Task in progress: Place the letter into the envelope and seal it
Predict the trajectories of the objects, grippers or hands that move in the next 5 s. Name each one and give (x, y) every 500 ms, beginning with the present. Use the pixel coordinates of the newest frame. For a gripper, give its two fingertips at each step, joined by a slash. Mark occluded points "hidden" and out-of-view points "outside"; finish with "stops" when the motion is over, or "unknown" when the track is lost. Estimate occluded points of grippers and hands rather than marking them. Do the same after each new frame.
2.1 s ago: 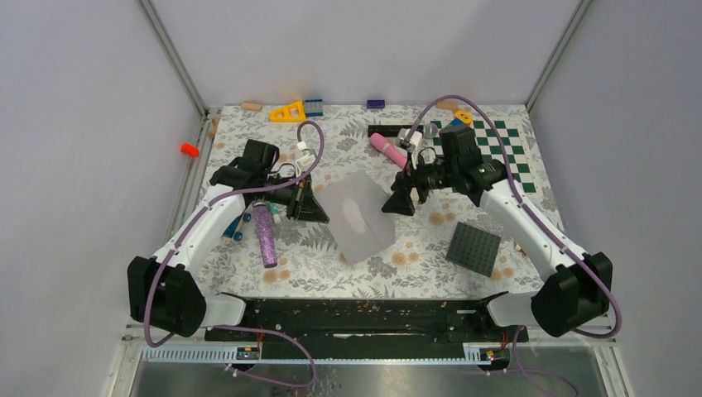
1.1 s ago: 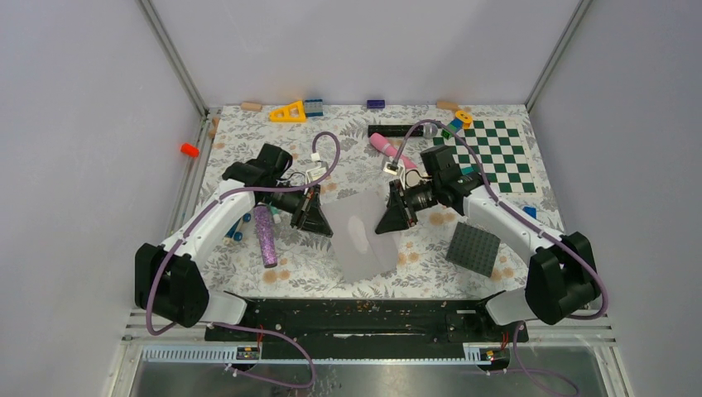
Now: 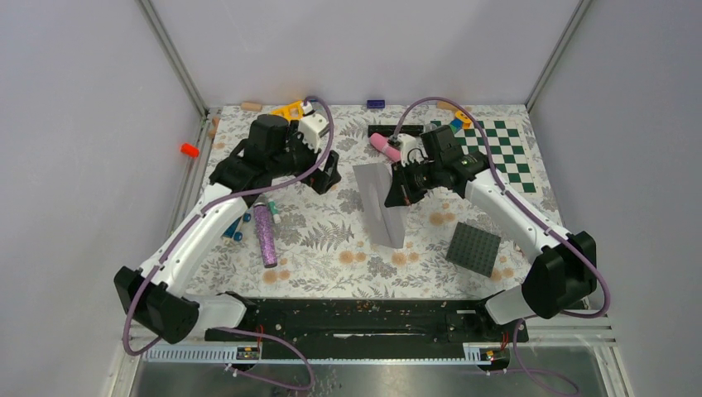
pale lilac envelope: (380, 205) (382, 193) (379, 190) (379, 191) (379, 193) (378, 194) (375, 195) (375, 196) (376, 198) stops
robot's left gripper: (316, 156)/(340, 177) (328, 157)/(354, 174) (333, 156)/(361, 173) (346, 162)/(373, 179) (352, 164)/(380, 183) (346, 168)/(374, 185) (345, 165)/(373, 180) (346, 170)/(374, 184) (345, 171)/(373, 184) (346, 174)/(373, 187) (350, 179)/(376, 191)
robot's right gripper: (386, 204)/(386, 204) (385, 192)/(385, 192) (382, 189)/(382, 189) (384, 191)/(384, 191) (381, 190)/(381, 190) (380, 192)/(380, 192) (379, 194)/(379, 194) (377, 194)/(377, 194) (377, 197)/(377, 197) (381, 200)/(381, 200) (385, 200)/(385, 200)

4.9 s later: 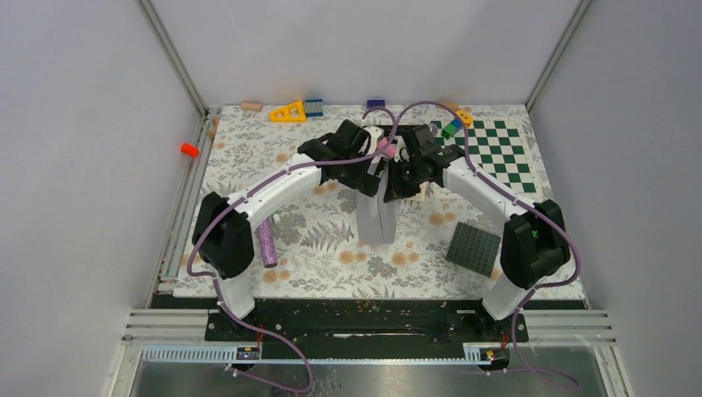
pale lilac envelope: (376, 202) (374, 204) (372, 202) (371, 193) (370, 186) (372, 182) (370, 183) (370, 182) (371, 180) stops
robot's left gripper: (349, 179)/(376, 191) (348, 175)/(376, 186) (317, 161)/(341, 167) (344, 165)/(356, 174) (352, 173)/(356, 181) (351, 175)/(353, 179) (353, 176)/(354, 179) (352, 176)/(352, 177) (352, 176)/(352, 176) stops
robot's right gripper: (385, 200)/(385, 200) (386, 201)/(386, 201) (378, 197)/(378, 197) (378, 187)/(378, 187) (381, 182)/(381, 182) (384, 179)/(384, 179) (384, 181)/(384, 181) (386, 179)/(386, 179) (388, 179)/(388, 179) (395, 170)/(405, 174) (416, 173)/(435, 180)

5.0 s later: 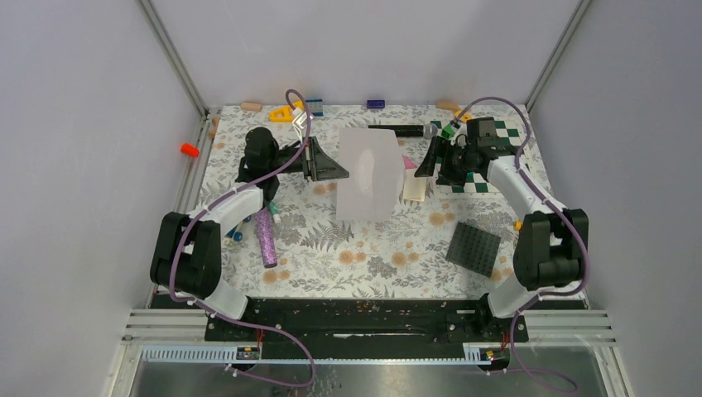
cream folded letter: (415, 185) (415, 185) (415, 185) (415, 185) (413, 183) (409, 179) (412, 164) (427, 130) (400, 150) (388, 162) (386, 165)
robot's right gripper: (416, 175)/(436, 182) (414, 185)/(435, 193) (411, 183)/(430, 192) (408, 182)/(427, 192) (409, 183)/(423, 190) (415, 186)/(415, 186) (415, 167)/(415, 167) (443, 130)/(443, 130) (403, 162)/(403, 162) (395, 171)/(395, 171) (396, 170)/(396, 170)

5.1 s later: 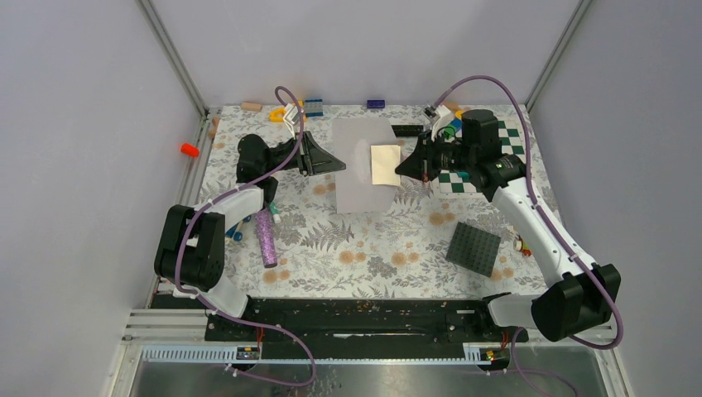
cream folded letter: (386, 165) (389, 163) (385, 166) (381, 168) (377, 170) (372, 171) (369, 172) stops
robot's right gripper: (397, 169)/(397, 169) (400, 169)/(400, 169) (394, 171)/(394, 171) (390, 173)/(390, 173) (386, 174)/(386, 174) (381, 175)/(381, 175) (379, 176)/(379, 176) (376, 177)/(376, 177) (376, 178)/(376, 178) (375, 178)/(378, 177) (383, 175)/(388, 171)

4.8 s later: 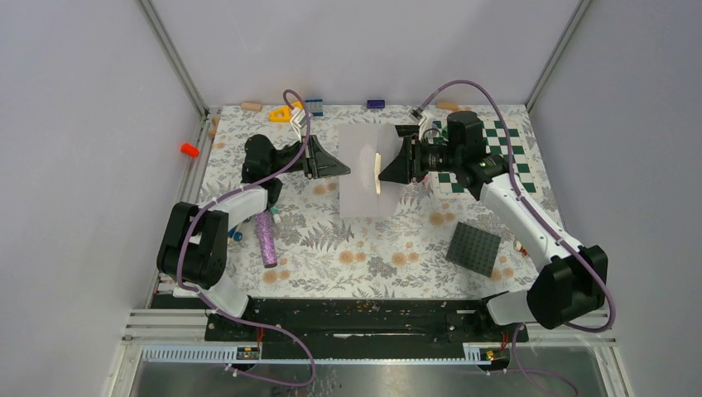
robot's right gripper: (379, 176)/(383, 174) (399, 170)/(405, 162) (415, 155)/(424, 147) (414, 162)/(421, 151) (413, 169)/(419, 156) (414, 180)/(422, 166) (420, 170)/(438, 159) (425, 162)/(450, 154) (431, 154)/(458, 148) (433, 147)/(461, 142) (428, 157)/(453, 145)

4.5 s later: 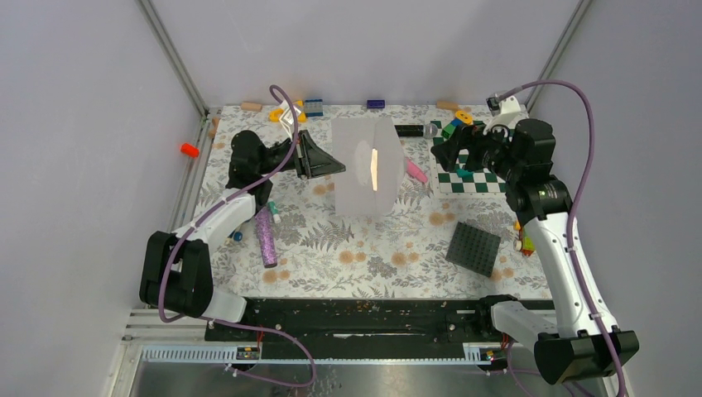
robot's right gripper: (433, 147)/(461, 142) (428, 157)/(453, 145) (426, 162)/(450, 150) (425, 162)/(449, 150) (428, 160)/(453, 148) (428, 159)/(452, 150) (425, 153)/(446, 144) (453, 133)/(482, 138) (454, 135)/(484, 139) (456, 139)/(487, 145) (468, 137)/(498, 149)

